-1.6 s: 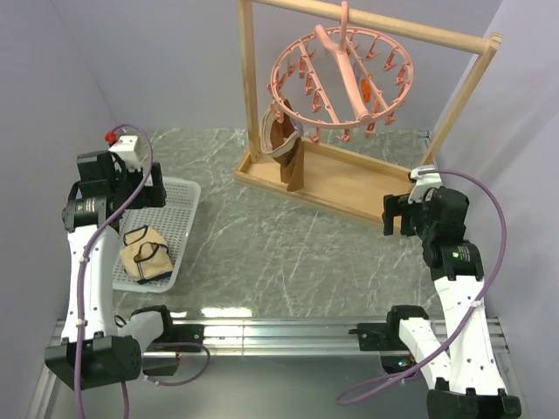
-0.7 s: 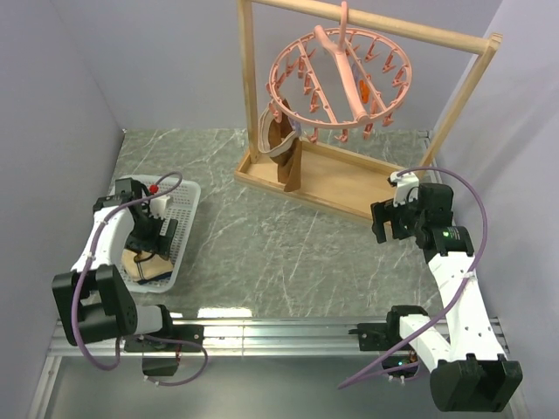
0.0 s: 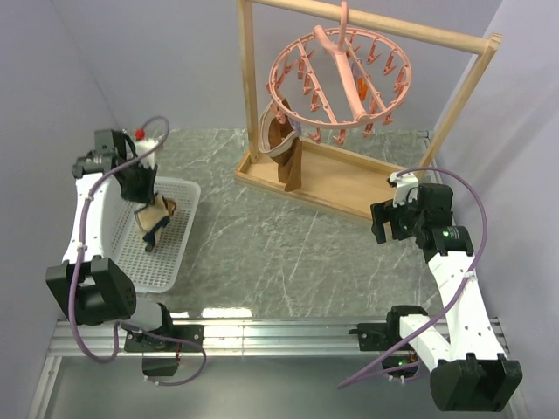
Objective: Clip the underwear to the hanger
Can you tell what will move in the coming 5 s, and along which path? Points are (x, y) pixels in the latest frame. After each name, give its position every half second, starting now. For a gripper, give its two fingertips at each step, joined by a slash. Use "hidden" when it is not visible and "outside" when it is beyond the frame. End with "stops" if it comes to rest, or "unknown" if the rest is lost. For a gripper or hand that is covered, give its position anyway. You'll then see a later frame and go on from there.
beige underwear with dark trim: (154, 219) (212, 234) (256, 243) (275, 248) (271, 251) (270, 248) (267, 240) (266, 239) (273, 255) (258, 289) (251, 298)
robot's left gripper: (154, 202)/(154, 202) (205, 184)/(205, 184) (261, 250)/(261, 250) (268, 231)/(270, 234) (250, 227)/(254, 240) (254, 240)/(257, 253) (250, 251)/(250, 251) (238, 208)/(238, 208) (242, 212)/(242, 212) (234, 297)/(233, 300) (233, 273)/(229, 294)
robot's right gripper: (373, 228)/(400, 219) (368, 225)/(394, 215) (363, 232)/(383, 221) (346, 242)/(359, 231) (315, 251)/(325, 243) (290, 253)/(301, 246) (298, 242)/(298, 242) (311, 218)/(311, 218) (322, 219)/(322, 219) (320, 276)/(323, 260) (277, 252)/(284, 244)

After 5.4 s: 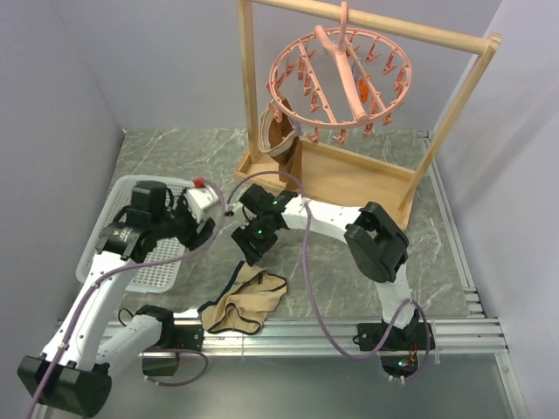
beige underwear with dark trim: (245, 300) (252, 289) (277, 248) (291, 247) (293, 247) (283, 242) (295, 255) (294, 256) (294, 255) (282, 217) (279, 242)
robot's left gripper: (203, 217)/(216, 236) (199, 205)/(215, 217) (228, 225)/(243, 234) (240, 236)/(252, 239) (259, 233)/(259, 233) (254, 222)/(254, 222) (269, 266)/(274, 276) (258, 234)/(266, 244) (257, 257)/(257, 257) (226, 199)/(226, 199) (214, 222)/(214, 222)
robot's right gripper: (249, 265)/(258, 255) (262, 256)/(262, 256) (290, 246)/(290, 246) (305, 233)/(305, 233) (306, 223)/(306, 223) (310, 226)/(310, 226) (320, 236)/(320, 236) (320, 238)/(320, 238) (321, 236)/(321, 236) (328, 216)/(328, 216) (332, 225)/(332, 225)

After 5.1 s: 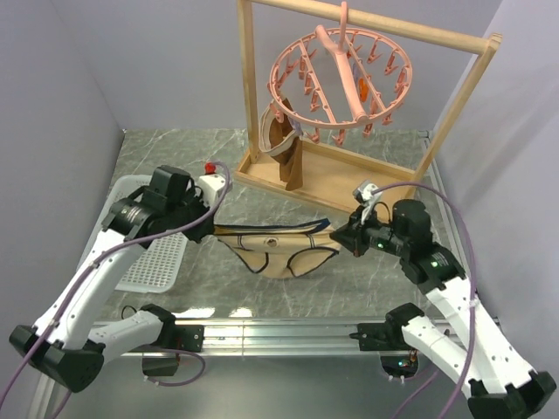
robot's left gripper: (214, 229)/(214, 229) (238, 226)/(241, 227) (226, 208)/(238, 212) (242, 244)/(251, 244) (232, 248)/(244, 250) (230, 186)/(250, 204) (273, 158)/(293, 179) (292, 144)/(308, 166) (294, 132)/(307, 146) (301, 128)/(311, 137) (311, 131)/(313, 134)
robot's right gripper: (330, 233)/(330, 233) (321, 236)/(322, 236) (318, 228)/(329, 226) (308, 261)/(310, 261) (310, 275)/(312, 275) (314, 235)/(320, 230) (331, 171)/(354, 158) (328, 157)/(348, 148) (322, 154)/(339, 145) (314, 147)/(331, 138) (303, 144)/(319, 134)

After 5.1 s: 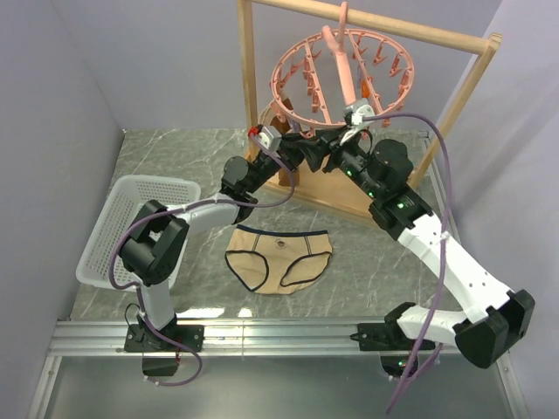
pink round clip hanger: (342, 79) (338, 80) (338, 83) (338, 82) (337, 81) (335, 77) (332, 76) (331, 75) (330, 74) stops
robot's left gripper: (314, 134)/(316, 136) (314, 135)/(317, 137) (312, 135)/(315, 138) (313, 137)/(315, 140) (314, 140)/(316, 143) (314, 140)/(316, 143) (317, 141)/(319, 144) (319, 143)/(325, 152) (319, 148)/(326, 158) (319, 142)/(322, 145) (317, 140)/(320, 144)
robot's right gripper: (299, 140)/(316, 131) (301, 150)/(320, 140) (300, 146)/(320, 135) (300, 147)/(320, 136) (310, 145)/(331, 132) (302, 143)/(323, 132) (303, 138)/(321, 131) (312, 129)/(313, 129) (311, 130)/(312, 129) (311, 130)/(312, 130) (304, 130)/(312, 128)

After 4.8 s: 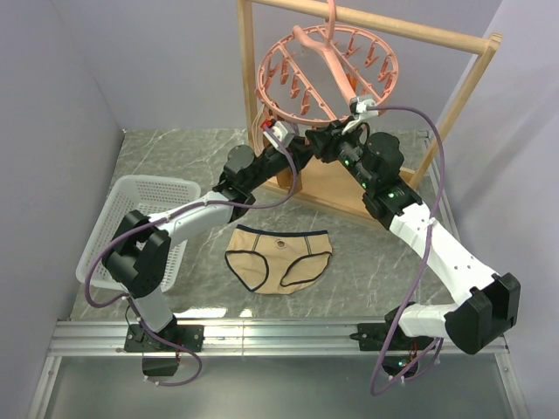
beige underwear with dark trim: (279, 259) (279, 259) (279, 259) (279, 259) (279, 259) (283, 258) (287, 247) (288, 205) (289, 193) (288, 190) (291, 187)
robot's left gripper: (318, 141)/(322, 145) (315, 140)/(319, 144) (291, 158)/(301, 171) (251, 224)/(264, 227) (237, 236)/(253, 236) (249, 229)/(249, 229) (267, 212)/(267, 212) (284, 175)/(284, 175) (287, 161)/(287, 161) (289, 161)/(289, 161) (293, 157)/(293, 157)

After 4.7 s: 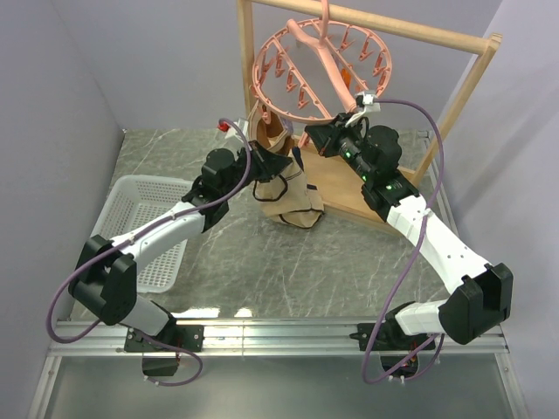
beige underwear with dark trim: (290, 191) (292, 184) (292, 185) (293, 185) (294, 186) (297, 186) (298, 184) (300, 182) (302, 180) (308, 184) (315, 185)
pink round clip hanger: (323, 71) (323, 71) (326, 71) (327, 71) (326, 71) (325, 71) (325, 71) (324, 71) (327, 73) (351, 80) (371, 84)
brown underwear with pale waistband: (273, 142) (273, 142) (275, 142) (275, 142) (275, 142) (274, 142) (275, 142) (275, 142) (276, 142) (289, 142) (304, 142)
robot's left gripper: (291, 159)/(291, 159) (294, 153)/(294, 153) (297, 152)/(297, 152) (298, 153)/(298, 153) (300, 155)/(300, 155) (304, 155)/(304, 155) (306, 152)/(306, 152) (308, 150)/(308, 150) (303, 149)/(303, 149) (276, 150)/(284, 150) (269, 173)/(281, 181)
robot's right gripper: (309, 126)/(309, 126) (309, 126)/(309, 126) (310, 125)/(310, 125) (312, 125)/(312, 125) (311, 125)/(311, 125) (310, 126)/(310, 126) (310, 126)/(310, 126) (307, 127)/(313, 127) (300, 133)/(319, 131) (311, 158)/(332, 152) (312, 160)/(332, 152)

